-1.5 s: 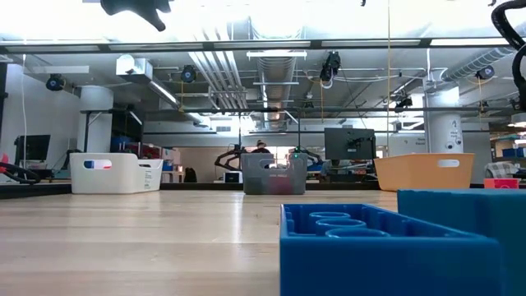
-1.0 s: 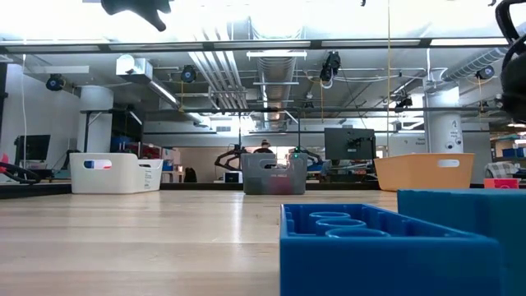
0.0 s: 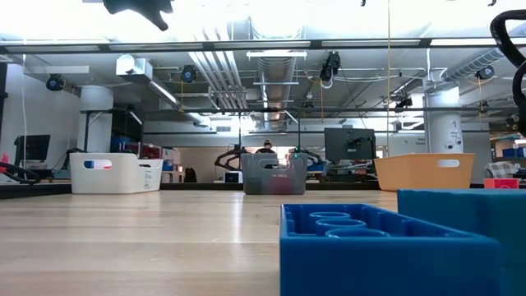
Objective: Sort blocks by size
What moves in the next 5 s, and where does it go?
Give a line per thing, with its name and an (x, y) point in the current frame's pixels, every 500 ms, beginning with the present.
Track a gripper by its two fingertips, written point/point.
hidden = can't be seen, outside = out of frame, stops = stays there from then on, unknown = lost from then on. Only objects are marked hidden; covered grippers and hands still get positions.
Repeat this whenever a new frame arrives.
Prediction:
left gripper: (165, 30)/(171, 12) (166, 29)/(174, 11) (166, 28)/(176, 10) (167, 27)/(179, 9) (166, 28)/(180, 10) (165, 29)/(180, 10) (165, 30)/(177, 11) (166, 29)/(174, 12) (167, 28)/(173, 12) (165, 32)/(171, 19) (163, 41)/(170, 29)
right gripper: outside outside outside (307, 114)/(321, 120) (282, 124)/(297, 130) (282, 116)/(295, 124) (314, 64)/(323, 80) (332, 18)/(338, 43) outside outside outside

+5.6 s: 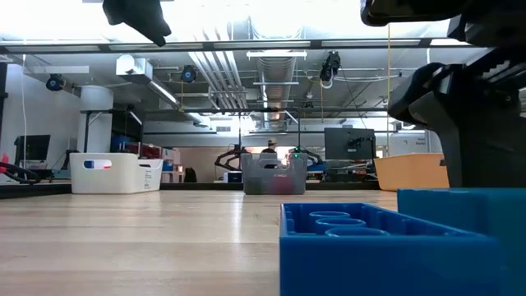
long flat yellow block: hidden hidden (441, 136) (427, 135) (412, 134) (404, 134) hidden hidden hidden hidden hidden
left gripper: (163, 45)/(170, 34) (163, 45)/(170, 34) (164, 45)/(170, 34) (166, 44)/(174, 31) (169, 42)/(177, 29) (171, 41)/(179, 27) (170, 42)/(180, 26) (159, 39)/(168, 16) (155, 37)/(162, 12) stops
right gripper: (473, 230)/(493, 243) (478, 234)/(493, 245) (459, 130)/(468, 137) (435, 132)/(446, 135) (411, 134)/(424, 133) (392, 135)/(405, 132) (383, 132)/(394, 133) (386, 126)/(394, 128) (428, 128)/(446, 129) (467, 150)/(497, 146) (477, 175)/(514, 173)

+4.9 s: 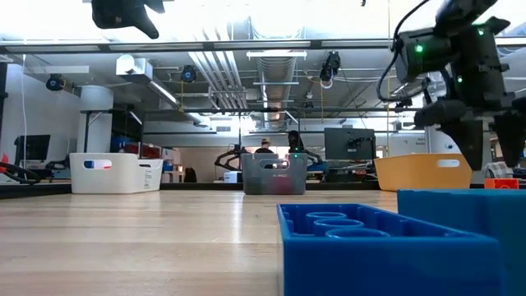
small red block: (501, 187) (499, 187) (464, 172) (415, 149) (322, 107) (279, 138) hidden hidden hidden hidden hidden
left gripper: (156, 37)/(163, 12) (156, 37)/(163, 12) (157, 37)/(164, 12) (158, 38)/(165, 12) (159, 37)/(166, 12) (158, 37)/(167, 12) (158, 37)/(167, 12) (158, 37)/(165, 12) (162, 34)/(166, 9) (167, 30)/(170, 5) (172, 25)/(174, 2)
right gripper: (477, 170)/(513, 168) (479, 196)/(519, 196) (447, 178)/(480, 175) (402, 152)/(428, 148) (313, 105)/(330, 110) (272, 125)/(285, 133) (258, 121)/(269, 129) (272, 84)/(282, 92) outside outside outside

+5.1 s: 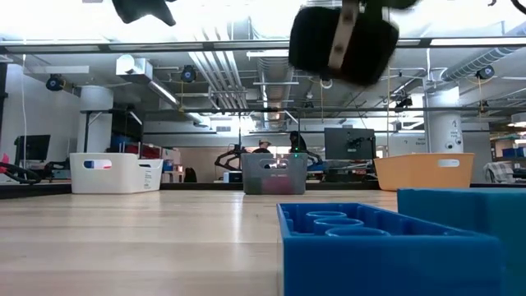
large blue toy brick: (385, 252) (385, 252) (386, 253) (280, 231) (227, 220) (227, 220) (227, 220) (227, 220) (223, 219) stops
left gripper: (173, 25)/(174, 1) (173, 25)/(174, 1) (172, 25)/(173, 1) (171, 25)/(173, 1) (158, 25)/(155, 5) (128, 25)/(120, 7) (143, 34)/(131, 9) (168, 106)/(218, 78) (175, 180)/(272, 168) (181, 216)/(272, 223) (193, 226)/(264, 234)
right gripper: outside (299, 150)/(314, 157) (297, 215)/(309, 221) (254, 168)/(262, 173) (252, 138)/(257, 144) (309, 112)/(312, 118) (352, 27)/(356, 31) (379, 13)/(382, 17) (403, 24)/(406, 28) (409, 31)/(414, 35) (410, 31)/(414, 35)

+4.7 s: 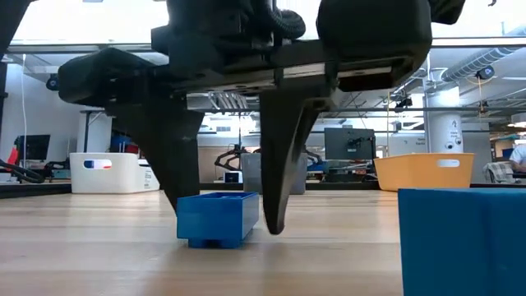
large blue toy brick: (218, 219) (219, 218) (187, 177) (154, 136) (134, 112) hidden hidden hidden hidden hidden hidden
left gripper: (187, 225)/(275, 234) (197, 226)/(256, 234) (170, 183)/(214, 188) (142, 139)/(172, 143) (124, 120)/(145, 122) (121, 137)/(141, 139) (118, 154)/(136, 155) (126, 118)/(145, 107) outside outside outside
right gripper: (410, 31)/(414, 35) (409, 30)/(413, 35) (390, 35)/(394, 39) (371, 40)/(375, 44) (355, 50)/(359, 54) (342, 67)/(347, 71) (330, 84)/(334, 89) (334, 89)/(339, 93) (343, 81)/(348, 84) (348, 77)/(353, 80) (350, 78)/(355, 81)

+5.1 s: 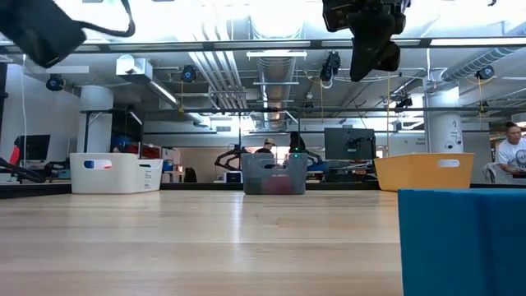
long wooden block: hidden hidden hidden hidden hidden (100, 60) (204, 50) (219, 37) (224, 33) (241, 58) (334, 95)
left gripper: outside outside outside outside outside (80, 64)/(89, 55) (199, 55)/(195, 48) (216, 42)/(211, 36) (223, 38)/(218, 32) (214, 45)/(220, 36) (197, 54)/(207, 48)
right gripper: (351, 78)/(355, 81) (354, 79)/(359, 82) (356, 80)/(360, 83) (358, 83)/(363, 87) (334, 56)/(338, 73) (280, 17)/(286, 50) (242, 18)/(257, 49) (227, 9)/(240, 40) (228, 16)/(236, 37) (247, 41)/(259, 52) (333, 84)/(343, 85)

